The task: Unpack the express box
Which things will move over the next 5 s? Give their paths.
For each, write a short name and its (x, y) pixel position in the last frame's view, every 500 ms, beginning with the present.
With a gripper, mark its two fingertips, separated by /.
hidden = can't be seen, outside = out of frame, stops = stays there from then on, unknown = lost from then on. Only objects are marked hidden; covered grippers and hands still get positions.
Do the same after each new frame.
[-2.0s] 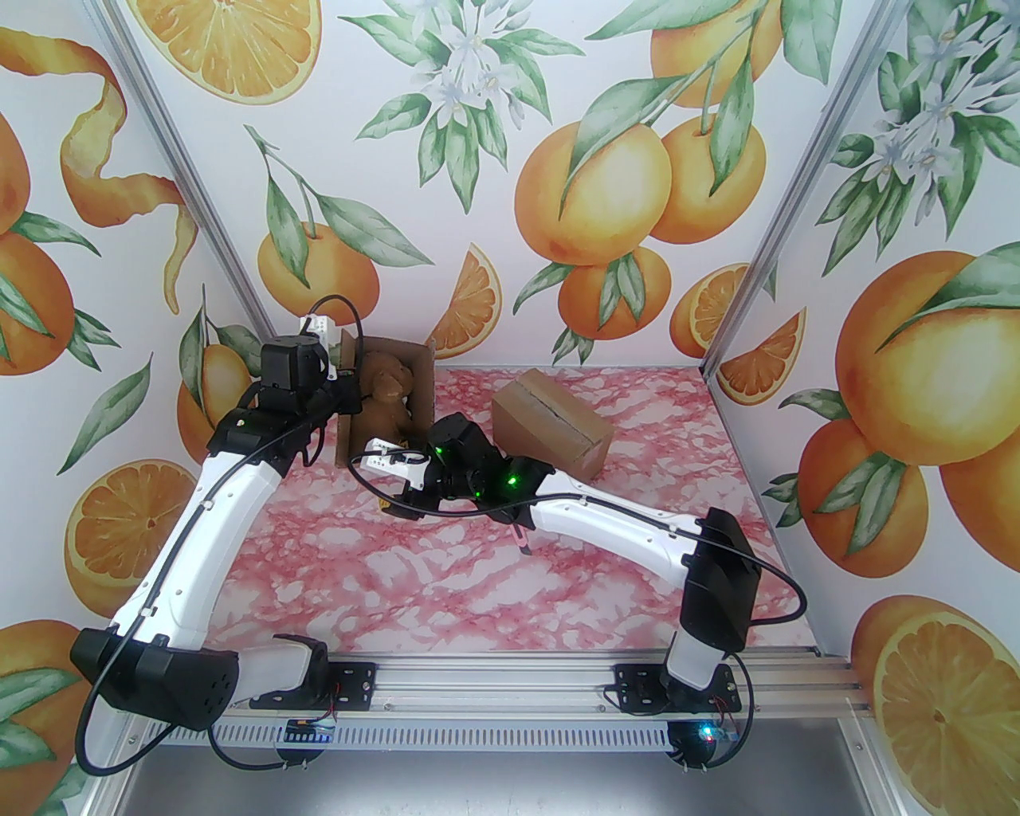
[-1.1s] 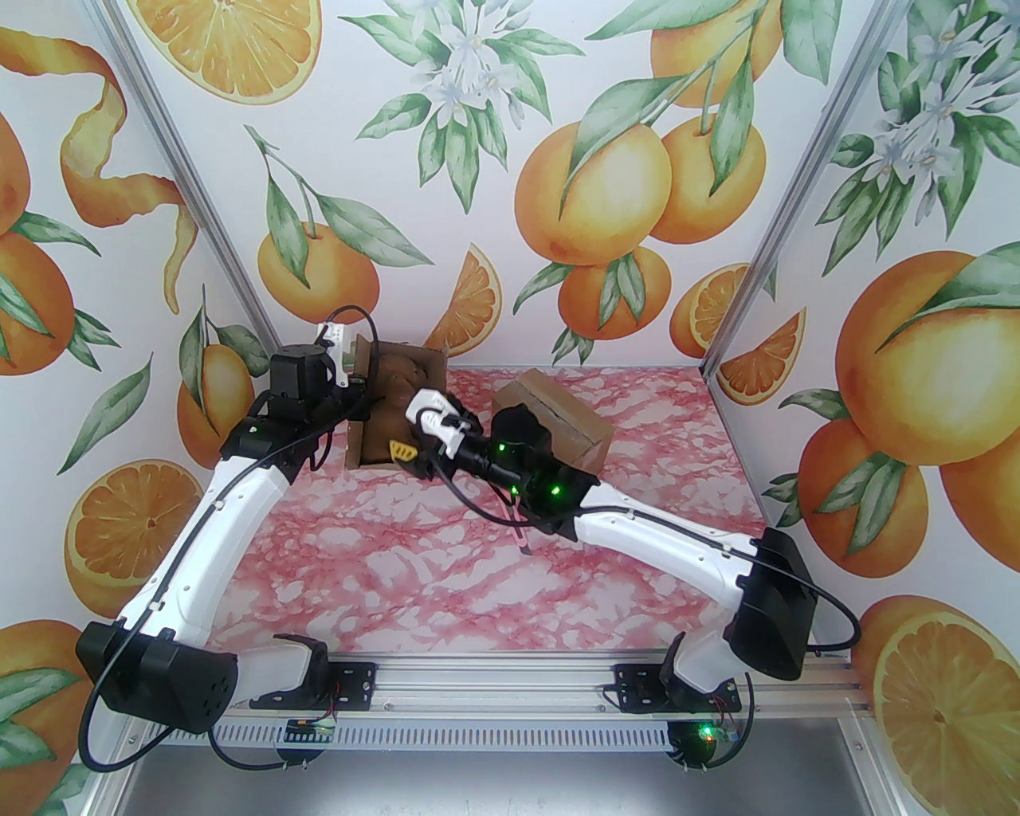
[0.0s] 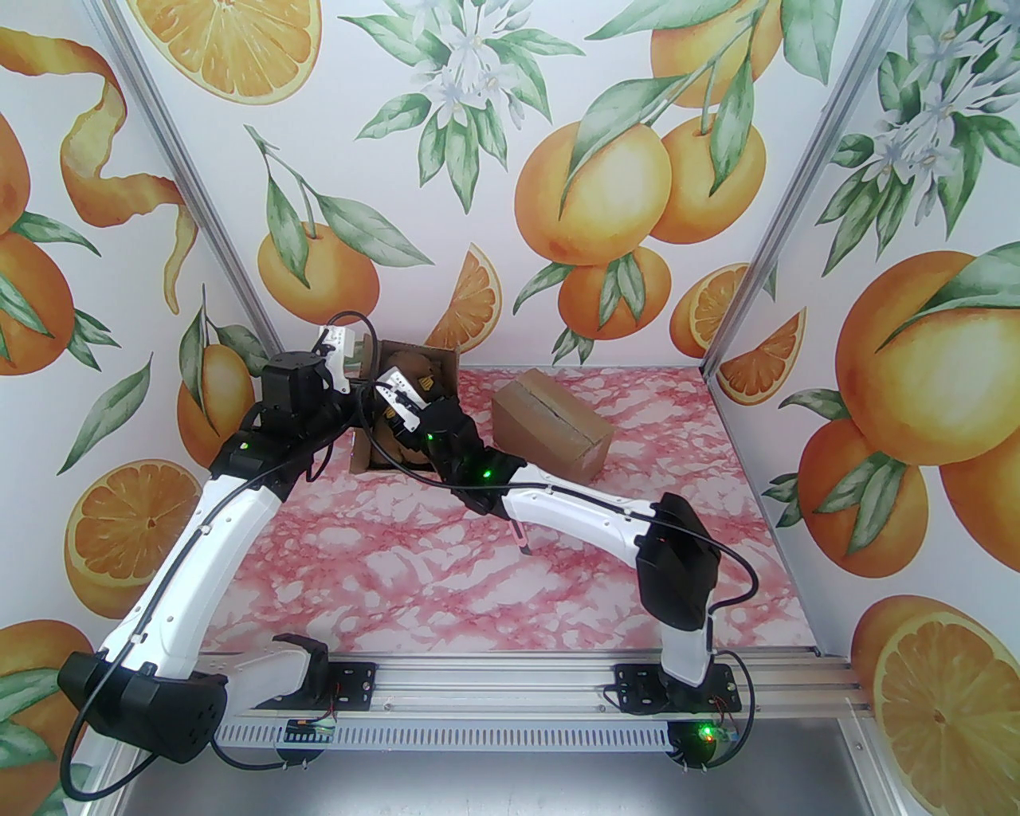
open cardboard box: (405, 408) (418, 411) (417, 412) (421, 415) (432, 418) (438, 417) (431, 414) (420, 411) (415, 411) (389, 418) (350, 433)
brown teddy bear: (410, 406) (422, 408) (422, 409) (427, 412) (435, 411) (436, 408) (428, 401) (414, 387) (412, 380) (439, 392) (459, 414)
left gripper: (373, 395)/(373, 402) (382, 398)/(382, 405) (382, 397)/(382, 404) (388, 396)/(388, 402) (397, 396)/(397, 403) (401, 395)/(401, 401) (395, 391)/(395, 398) (385, 387)/(385, 394) (378, 387)/(378, 393) (355, 386)/(355, 392) (323, 388)/(323, 394)
right gripper: (386, 413)/(427, 383) (398, 422)/(435, 386) (401, 429)/(434, 398) (405, 441)/(439, 409) (414, 447)/(451, 413) (421, 449)/(457, 412) (421, 427)/(455, 399) (422, 385)/(449, 374) (432, 360)/(454, 359) (464, 349)/(481, 350) (472, 355)/(488, 355)

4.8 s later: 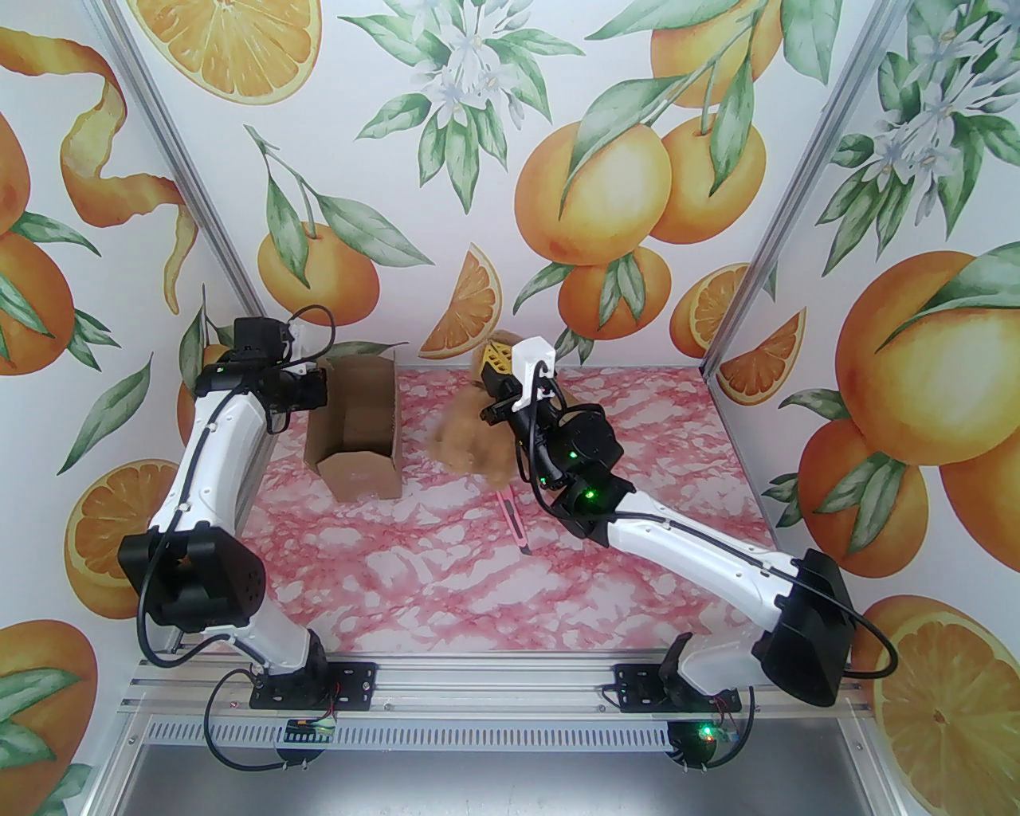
open cardboard box: (355, 429) (341, 440) (327, 442) (317, 443) stops
brown teddy bear: (481, 416) (424, 411) (408, 441) (401, 459) (418, 446) stops
pink utility knife: (513, 516) (513, 516) (513, 516) (513, 516) (513, 516) (513, 516) (513, 516) (513, 516) (513, 516) (512, 517) (503, 475)
left gripper: (328, 386)/(328, 392) (316, 390)/(316, 397) (304, 392)/(304, 399) (296, 392)/(296, 399) (311, 383)/(311, 394) (350, 367)/(350, 377) (388, 362)/(388, 372) (398, 381)/(398, 390) (397, 381)/(397, 390) (397, 381)/(397, 390) (406, 382)/(406, 391)
right gripper: (486, 346)/(504, 347) (449, 370)/(464, 368) (418, 393)/(432, 391) (392, 411)/(410, 406) (389, 423)/(425, 407) (435, 460)/(460, 442) (474, 500)/(494, 486) (486, 508)/(515, 500) (491, 515)/(519, 508) (500, 515)/(517, 511) (496, 472)/(509, 468)

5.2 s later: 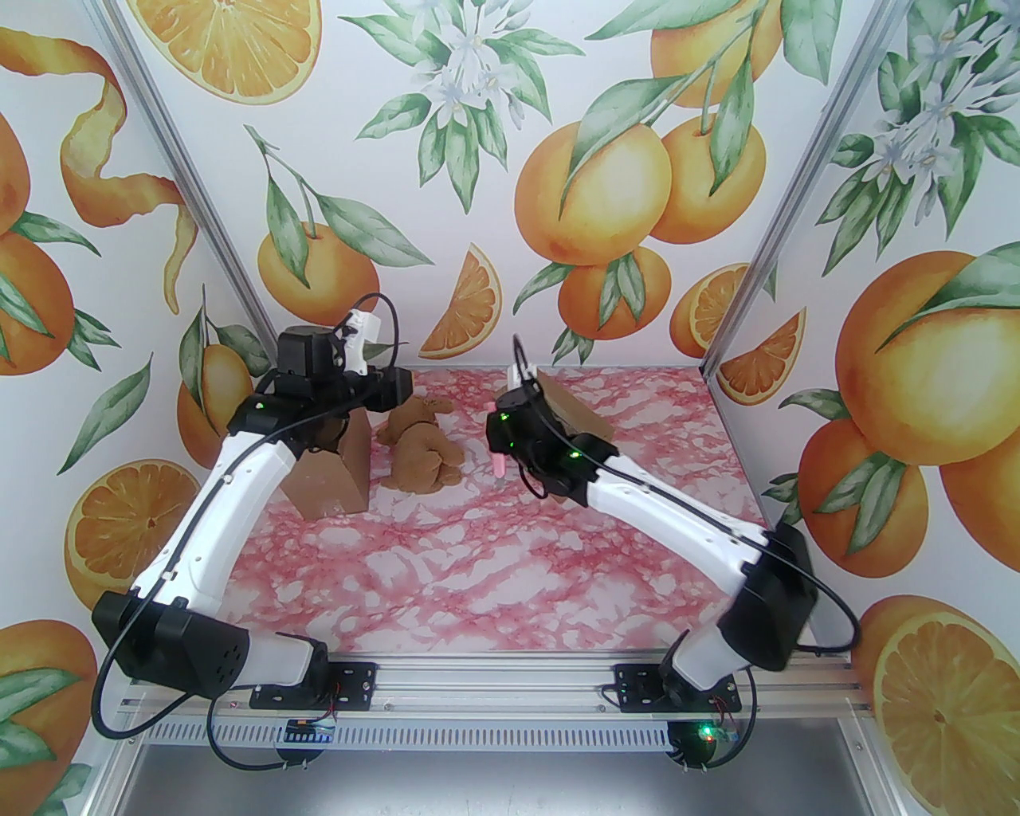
pink utility knife: (497, 445) (489, 427) (473, 441) (475, 441) (477, 441) (479, 444) (492, 457) (499, 483) (497, 479) (493, 463) (486, 442)
left gripper: (413, 383)/(413, 392) (456, 397)/(456, 406) (435, 392)/(435, 402) (436, 392)/(436, 402) (437, 391)/(437, 401) (438, 389)/(438, 399) (437, 390)/(437, 400) (434, 397)/(434, 407) (436, 405)/(436, 415) (448, 418)/(448, 427) (464, 429)/(464, 437)
right gripper: (491, 441)/(504, 438) (488, 424)/(497, 421) (465, 441)/(478, 438) (467, 441)/(481, 440) (469, 441)/(483, 441) (471, 443)/(485, 443) (484, 457)/(499, 457) (489, 481)/(505, 481) (489, 477)/(504, 477) (485, 458)/(499, 458) (479, 432)/(492, 433)

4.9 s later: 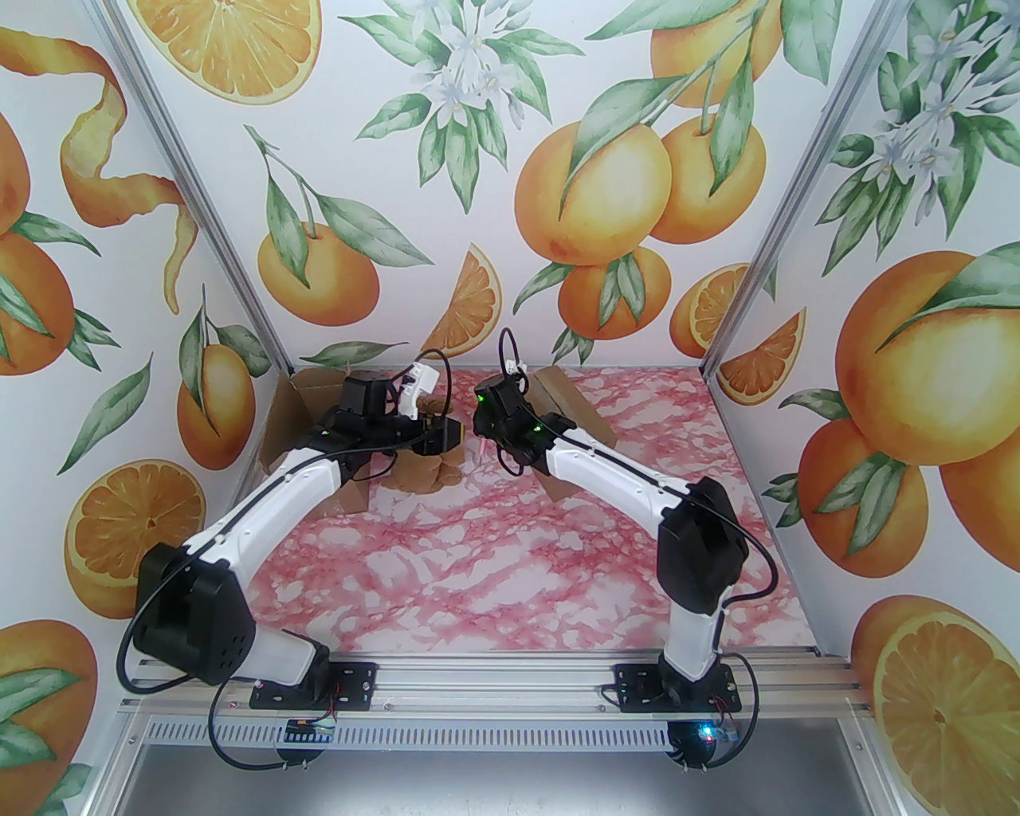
pink utility knife: (486, 441) (486, 446) (480, 448) (474, 450) (474, 457) (482, 472) (486, 480) (484, 480) (482, 481) (484, 478) (489, 469)
right gripper: (480, 433)/(492, 433) (478, 427)/(492, 429) (468, 441)/(486, 437) (459, 454)/(480, 446) (458, 469)/(480, 458) (467, 483)/(489, 472) (470, 487)/(492, 478) (471, 485)/(490, 478) (471, 484)/(489, 478) (474, 481)/(489, 476) (481, 477)/(494, 472)

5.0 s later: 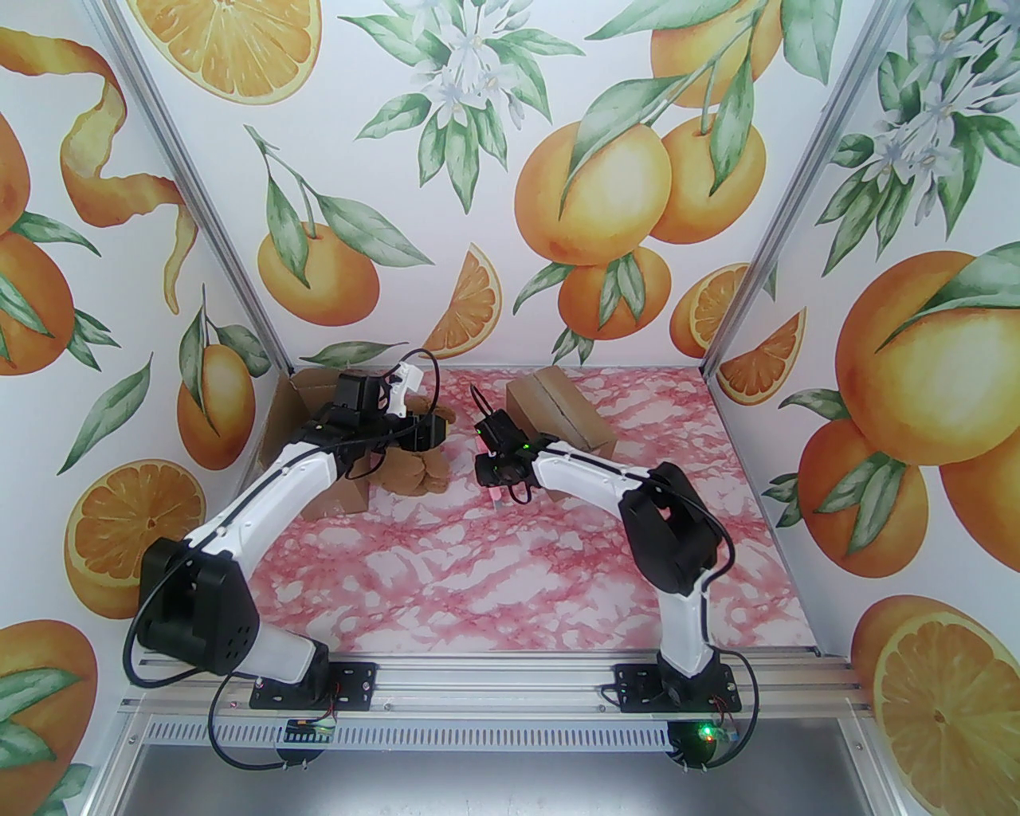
pink utility knife: (489, 469) (486, 448) (481, 432) (477, 416) (473, 413) (472, 411) (479, 403) (485, 383) (495, 386) (506, 388) (507, 387)
left gripper: (449, 427)/(449, 435) (456, 421)/(456, 429) (463, 434)/(463, 442) (470, 448)/(470, 456) (471, 442)/(472, 451) (471, 432)/(474, 446) (469, 408)/(476, 438) (466, 390)/(479, 412) (472, 388)/(482, 409) stops
right gripper: (481, 477)/(494, 472) (480, 461)/(492, 454) (475, 444)/(486, 439) (470, 427)/(480, 424) (467, 425)/(476, 421) (466, 421)/(475, 418) (476, 410)/(486, 405) (491, 381)/(501, 372) (510, 379)/(520, 369) (529, 378)/(540, 366) (530, 381)/(541, 369)

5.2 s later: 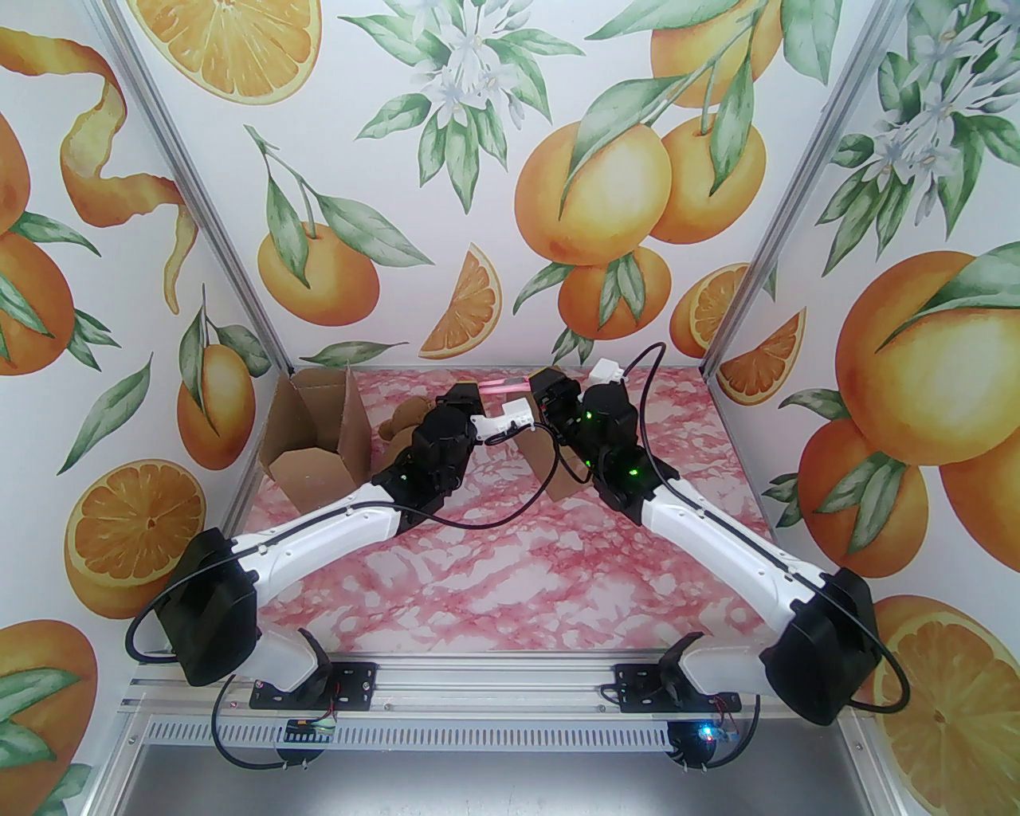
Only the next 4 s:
pink utility knife: (505, 387) (508, 390) (518, 383) (503, 388) (491, 403) (486, 397) (485, 390) (491, 391) (497, 392)
left gripper: (472, 384)/(480, 398) (472, 383)/(480, 395) (456, 383)/(475, 432) (450, 380)/(465, 413) (466, 393)/(478, 422) (465, 398)/(482, 424) (465, 399)/(483, 424) (480, 400)/(490, 421) (486, 400)/(496, 422)
right gripper: (529, 384)/(540, 373) (529, 386)/(540, 375) (539, 379)/(549, 368) (517, 378)/(524, 367) (498, 391)/(503, 382) (490, 388)/(495, 377) (486, 384)/(491, 373) (481, 408)/(484, 394) (475, 410)/(478, 395)

